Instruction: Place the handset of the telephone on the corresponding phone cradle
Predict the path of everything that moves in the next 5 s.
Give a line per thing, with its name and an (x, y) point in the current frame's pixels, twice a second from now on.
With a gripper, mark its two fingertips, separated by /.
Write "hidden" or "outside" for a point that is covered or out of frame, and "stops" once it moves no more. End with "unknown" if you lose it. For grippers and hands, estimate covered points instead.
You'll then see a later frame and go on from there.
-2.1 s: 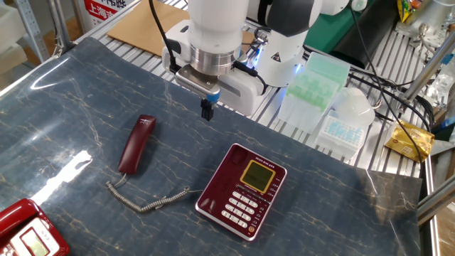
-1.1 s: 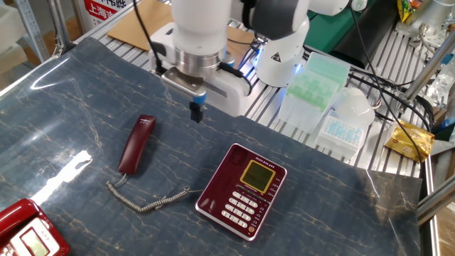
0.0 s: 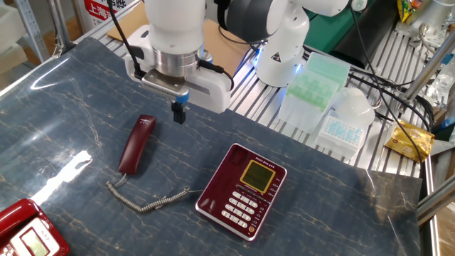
gripper: (180, 121)/(180, 121) (180, 121)/(180, 121) (180, 120)/(180, 120) (180, 120)/(180, 120) (176, 123)/(176, 123) (159, 135)/(159, 135) (147, 139)/(147, 139) (143, 147)/(143, 147) stops

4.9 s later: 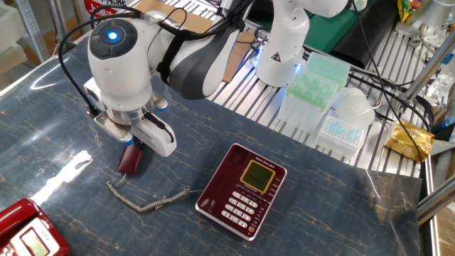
gripper: (141, 148)/(141, 148) (141, 148)/(141, 148) (141, 148)/(141, 148) (128, 138)/(155, 156) (124, 140)/(153, 153) (119, 141)/(148, 153) (120, 142)/(148, 155) (120, 142)/(148, 156) (119, 141)/(147, 156) (122, 140)/(150, 153) (123, 136)/(151, 147)

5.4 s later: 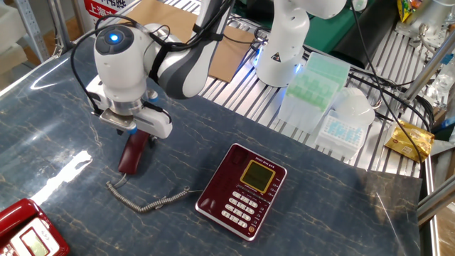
gripper: (124, 135)/(151, 146) (125, 136)/(152, 146) (125, 137)/(152, 147) (126, 137)/(153, 147) (126, 137)/(153, 147) (126, 137)/(153, 147) (126, 137)/(153, 147) (133, 139)/(146, 144) (141, 134)/(154, 140) (145, 132)/(158, 140) (145, 131)/(156, 140)

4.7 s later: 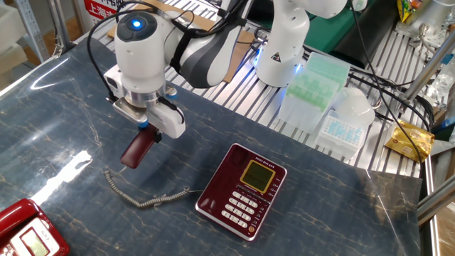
dark red telephone handset: (144, 139) (144, 139) (145, 139) (155, 142) (167, 145) (184, 149) (205, 155) (211, 156) (211, 157) (212, 157) (217, 159)
gripper: (145, 132)/(157, 140) (144, 131)/(156, 140) (144, 132)/(157, 140) (145, 133)/(158, 139) (162, 136)/(176, 143) (179, 140)/(193, 148) (197, 143)/(210, 152) (211, 148)/(224, 157) stops

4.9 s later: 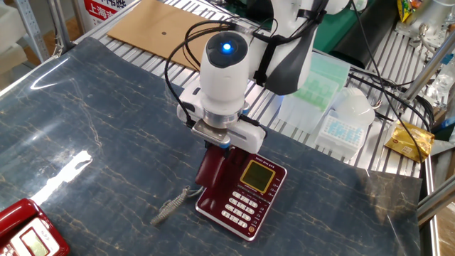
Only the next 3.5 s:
dark red telephone handset: (215, 157) (226, 169) (224, 174) (223, 180) stops
gripper: (211, 148)/(225, 155) (222, 154)/(237, 161) (225, 161)/(239, 169) (221, 164)/(235, 173) (221, 168)/(235, 177) stops

